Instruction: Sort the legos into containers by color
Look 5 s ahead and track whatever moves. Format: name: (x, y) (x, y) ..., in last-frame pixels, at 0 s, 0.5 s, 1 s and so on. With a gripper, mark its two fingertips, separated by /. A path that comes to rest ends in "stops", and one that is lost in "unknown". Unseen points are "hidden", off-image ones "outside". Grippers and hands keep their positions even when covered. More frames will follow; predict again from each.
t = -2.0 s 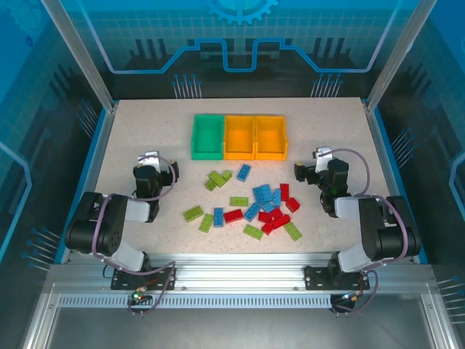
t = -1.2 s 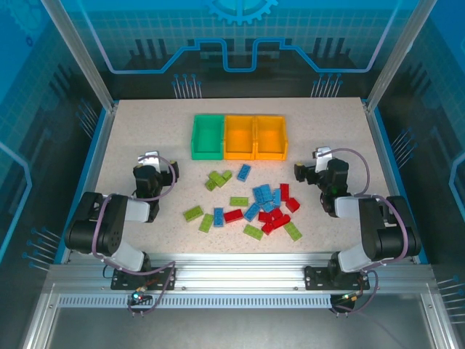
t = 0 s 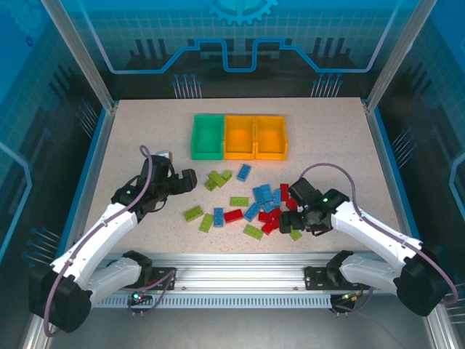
long green lego brick: (293, 231) (292, 232) (292, 233) (291, 220) (290, 202) (283, 161) (277, 134) (272, 141) stops
robot's left gripper: (165, 181)/(191, 176) (163, 185)/(189, 180) (163, 186)/(188, 180) (163, 186)/(188, 181) (162, 192)/(187, 186) (166, 195)/(191, 190) (173, 197)/(198, 194) (190, 189)/(214, 189) (199, 186)/(218, 188) (201, 184)/(217, 188) (207, 184)/(214, 187)
robot's right gripper: (285, 226)/(310, 224) (284, 233)/(305, 230) (285, 233)/(296, 231) (286, 233)/(293, 231) (286, 216)/(292, 216) (277, 150)/(282, 151) (272, 129)/(278, 131) (268, 134)/(280, 137) (268, 132)/(283, 135) (290, 133)/(306, 137) (290, 133)/(305, 137)

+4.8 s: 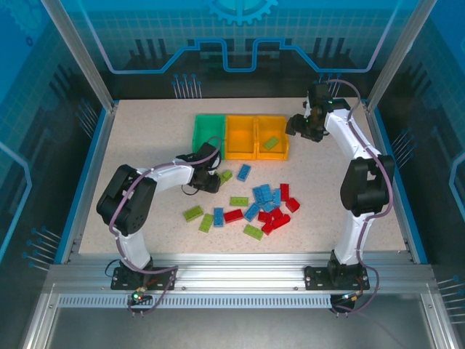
small green lego brick: hidden (211, 186) (210, 187) (210, 188) (210, 188) (210, 188) hidden hidden hidden hidden (275, 146)
robot's left gripper: (206, 185)/(214, 187) (207, 178)/(214, 179) (234, 145)/(241, 146) (261, 135)/(268, 136) (249, 150)/(265, 150) (199, 178)/(220, 181) (199, 188)/(215, 191) (206, 188)/(213, 189) (217, 165)/(222, 165) (264, 135)/(269, 136) (264, 142)/(277, 143)
robot's right gripper: (290, 133)/(305, 137) (290, 133)/(305, 138) (288, 140)/(300, 143) (290, 148)/(301, 151) (288, 148)/(300, 151) (288, 150)/(300, 154) (288, 149)/(301, 152) (290, 152)/(304, 156) (288, 160)/(302, 163) (281, 182)/(298, 184) (273, 214)/(294, 218)

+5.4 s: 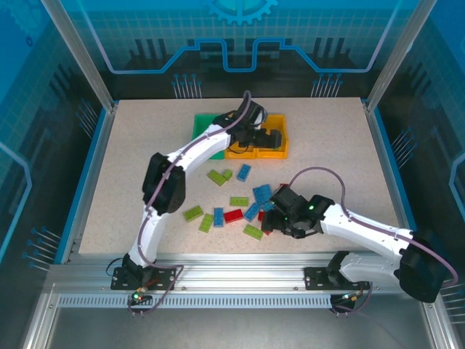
long green lego brick: (253, 232) hidden hidden hidden hidden hidden hidden (270, 143) (270, 141) (272, 138) (267, 145)
robot's left gripper: (255, 143)/(277, 143) (206, 156)/(230, 153) (192, 171)/(216, 169) (185, 176)/(209, 173) (182, 178)/(207, 175) (182, 179)/(207, 176) (182, 179)/(206, 176) (177, 190)/(202, 185) (170, 209)/(195, 200) (173, 219)/(197, 209) (180, 216)/(204, 207)
robot's right gripper: (267, 225)/(288, 230) (249, 232)/(273, 237) (241, 231)/(266, 238) (245, 232)/(265, 238) (247, 232)/(262, 235) (249, 228)/(264, 230) (248, 211)/(264, 213) (261, 158)/(276, 162) (263, 132)/(276, 137) (262, 134)/(278, 140) (258, 133)/(276, 141)

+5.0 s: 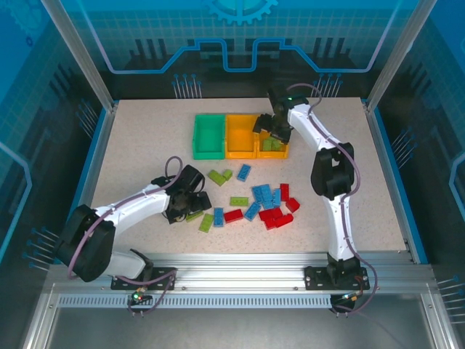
green bin: (209, 136) (209, 136) (209, 136) (209, 136) (207, 138) (204, 142) (198, 151) (197, 156) stops
orange bin: (241, 136) (241, 136) (241, 136) (241, 136) (239, 137) (235, 140) (231, 148) (230, 152) stops
orange bin: (272, 136) (272, 136) (272, 136) (272, 136) (270, 136) (267, 138) (263, 145) stops
long green lego brick: (270, 141) (270, 141) (270, 141) (270, 141) (268, 141) (265, 143) (261, 149) stops
small green lego brick: (276, 145) (276, 145) (276, 145) (276, 145) (274, 145) (271, 147) (267, 153) (266, 156) (269, 155) stops
long green lego brick: (267, 145) (267, 145) (267, 145) (267, 145) (265, 145) (262, 147) (258, 154) (257, 158) (260, 156) stops
long green lego brick: (193, 213) (193, 213) (192, 214) hidden hidden hidden hidden hidden hidden (263, 160) (263, 160)
long blue lego brick: (243, 172) (243, 172) (243, 172) (243, 172) (243, 172) (243, 172) (244, 179) (244, 184) stops
robot's left gripper: (180, 216)/(204, 207) (182, 219)/(205, 210) (184, 218)/(199, 212) (190, 198)/(205, 192) (193, 190)/(208, 184) (199, 177)/(215, 172) (226, 158)/(241, 154) (246, 149)/(260, 145) (250, 148)/(268, 143) (250, 150)/(272, 144) (236, 159)/(260, 153)
robot's right gripper: (258, 133)/(276, 141) (265, 128)/(284, 136) (283, 130)/(303, 138) (285, 141)/(299, 143) (284, 142)/(290, 143) (280, 143)/(283, 143) (273, 154)/(277, 153) (271, 156)/(287, 157) (283, 185)/(302, 187) (285, 204)/(303, 205) (287, 206)/(303, 205)

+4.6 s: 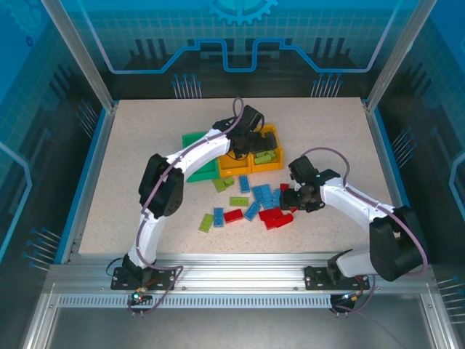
small red lego brick: (293, 205) (293, 205) (295, 207) (288, 180) (258, 160) (235, 151) (229, 150) stops
robot's left gripper: (248, 153)/(271, 147) (234, 161)/(258, 155) (222, 165)/(246, 159) (208, 174)/(233, 167) (191, 193)/(215, 187) (187, 207)/(212, 201) (202, 218)/(225, 217) (207, 221)/(226, 221) (212, 222)/(227, 223) stops
robot's right gripper: (285, 205)/(303, 205) (286, 204)/(301, 203) (290, 203)/(298, 203) (284, 176)/(291, 176) (247, 148)/(254, 150) (233, 143)/(242, 145) (229, 145)/(245, 150) (240, 137)/(260, 141) (275, 146)/(295, 153) (296, 156)/(317, 165) (301, 163)/(321, 172)

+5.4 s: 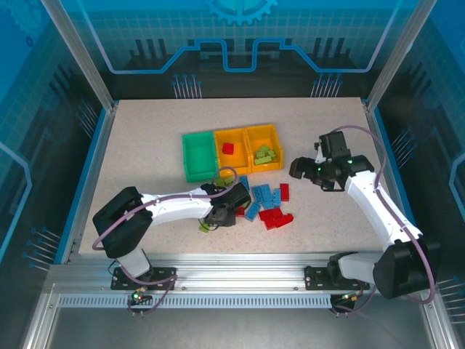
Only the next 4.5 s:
long red lego brick: (283, 220) (283, 220) (283, 220) (283, 220) (283, 220) (283, 220) (283, 220) (281, 214) (278, 204) (243, 159)
robot's left gripper: (217, 220)/(224, 220) (205, 188)/(212, 187) (194, 165)/(201, 164) (197, 163)/(204, 161) (192, 165)/(214, 159) (193, 169)/(216, 162) (187, 179)/(211, 172) (185, 184)/(209, 177) (183, 189)/(207, 181) (178, 199)/(202, 192)
robot's right gripper: (295, 171)/(315, 178) (279, 193)/(301, 196) (266, 206)/(287, 208) (259, 212)/(280, 214) (273, 219)/(297, 216) (274, 220)/(297, 216) (275, 221)/(294, 217) (277, 219)/(292, 216) (272, 201)/(287, 199) (238, 157)/(252, 158)

